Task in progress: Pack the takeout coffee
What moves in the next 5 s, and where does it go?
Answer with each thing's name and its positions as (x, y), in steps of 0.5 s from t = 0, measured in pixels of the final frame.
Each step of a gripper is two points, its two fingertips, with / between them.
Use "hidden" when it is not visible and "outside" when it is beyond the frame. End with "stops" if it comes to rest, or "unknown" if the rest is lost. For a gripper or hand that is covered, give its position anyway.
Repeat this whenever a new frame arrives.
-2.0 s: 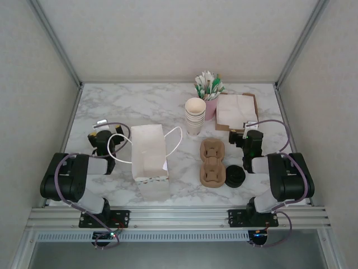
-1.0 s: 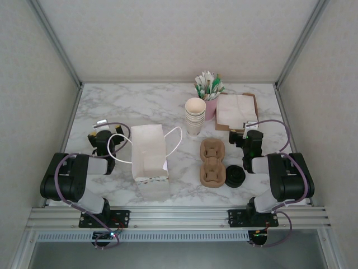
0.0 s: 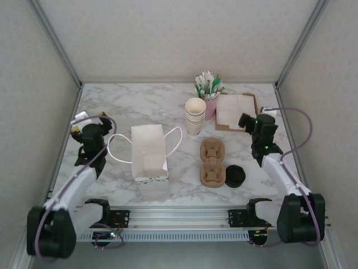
paper cup with black sleeve: (195, 109) (195, 109) (195, 109) (195, 109) (195, 109) (194, 109) (194, 109) (196, 102) (206, 93) (197, 116) (189, 138)
left gripper: (74, 128)/(102, 113) (69, 132)/(93, 117) (88, 128)/(110, 120) (99, 127)/(119, 122) (99, 129)/(119, 123) (99, 130)/(119, 123) (99, 131)/(118, 124) (99, 131)/(118, 123) (98, 130)/(116, 122) (96, 130)/(114, 122) (94, 130)/(112, 122)
right gripper: (243, 115)/(262, 109) (247, 109)/(266, 112) (221, 107)/(234, 105) (206, 107)/(215, 102) (202, 107)/(211, 102) (199, 108)/(206, 103) (199, 106)/(203, 105) (202, 100)/(205, 99) (215, 96)/(218, 95) (207, 117)/(210, 116) (199, 138)/(202, 137)

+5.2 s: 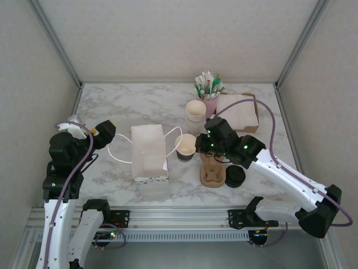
paper cup with black sleeve: (186, 147) (183, 153) stops
right gripper: (196, 147)/(199, 146) (191, 152)/(194, 151) (189, 155)/(193, 154) (189, 155)/(193, 154) (190, 154)/(199, 154) (201, 157)/(212, 161) (213, 161)/(228, 170) (225, 165)/(243, 179) (227, 166)/(245, 181) stops

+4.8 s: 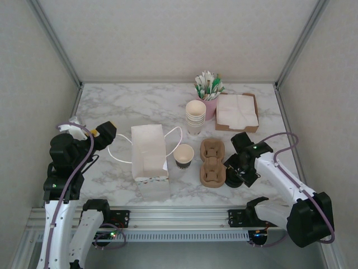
black cup lid: (235, 174) (235, 174) (235, 174) (236, 174) (236, 172) (236, 168) (221, 155) (198, 150) (186, 151) (184, 152) (184, 153)
right gripper: (227, 168)/(244, 182) (226, 167)/(243, 181) (227, 167)/(243, 181) (228, 167)/(242, 180) (229, 165)/(243, 177) (228, 162)/(243, 174) (215, 148)/(226, 162) (192, 143)/(203, 157) (178, 145)/(190, 158) (174, 147)/(188, 158) (174, 148)/(188, 159)

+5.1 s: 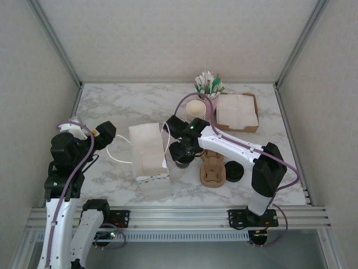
white paper bag: (150, 160) (150, 160) (150, 160) (150, 159) (150, 159) (149, 159) (150, 159) (154, 157) (158, 153) stops
left gripper: (94, 132)/(113, 123) (94, 132)/(113, 123) (94, 132)/(113, 123) (94, 132)/(113, 123) (94, 132)/(113, 123) (94, 132)/(113, 123) (95, 132)/(113, 123) (95, 132)/(113, 123) (97, 132)/(115, 123) (102, 132)/(119, 125) (105, 135)/(123, 127)
right gripper: (174, 148)/(188, 159) (173, 148)/(188, 158) (172, 149)/(189, 157) (171, 150)/(190, 156) (171, 153)/(190, 156) (170, 155)/(190, 155) (172, 154)/(192, 153) (175, 153)/(193, 152) stops

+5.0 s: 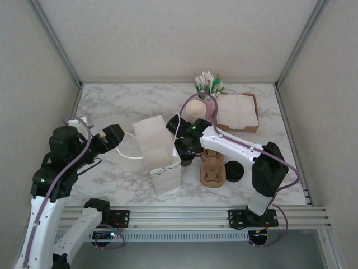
paper cup with black sleeve: (186, 155) (186, 155) (185, 155) (186, 154) (186, 153) (187, 152) (190, 153) stops
black cup lid: (186, 151) (186, 151) (185, 151) (186, 150) (186, 148) (188, 148) (190, 149) stops
white paper bag: (158, 154) (158, 154) (152, 149) (146, 145) stops
left gripper: (105, 135)/(123, 127) (114, 138)/(123, 136) (119, 128)/(122, 128) (115, 124)/(117, 123) (109, 125)/(111, 125) (112, 127)/(114, 126) (109, 129)/(111, 128) stops
right gripper: (176, 152)/(195, 151) (176, 152)/(195, 151) (176, 152)/(195, 151) (175, 152)/(195, 150) (175, 151)/(196, 149) (177, 150)/(197, 148) (179, 150)/(201, 148) stops

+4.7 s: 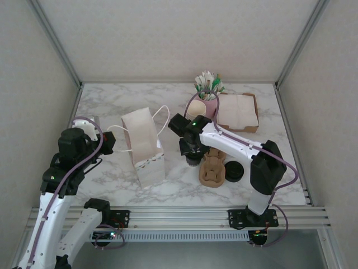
left gripper: (107, 131)/(109, 130) (107, 130)/(109, 130) (107, 130)/(109, 129) (107, 130)/(109, 129) (103, 131)/(110, 130) (97, 134)/(112, 131) (94, 136)/(112, 132) stops
right gripper: (182, 152)/(204, 149) (180, 150)/(203, 147) (179, 150)/(204, 147) (178, 150)/(205, 148) (184, 149)/(210, 147) (200, 151)/(222, 153) (210, 159)/(227, 161) (206, 161)/(223, 163) (205, 161)/(221, 163) (204, 161)/(219, 162) (204, 161)/(218, 162)

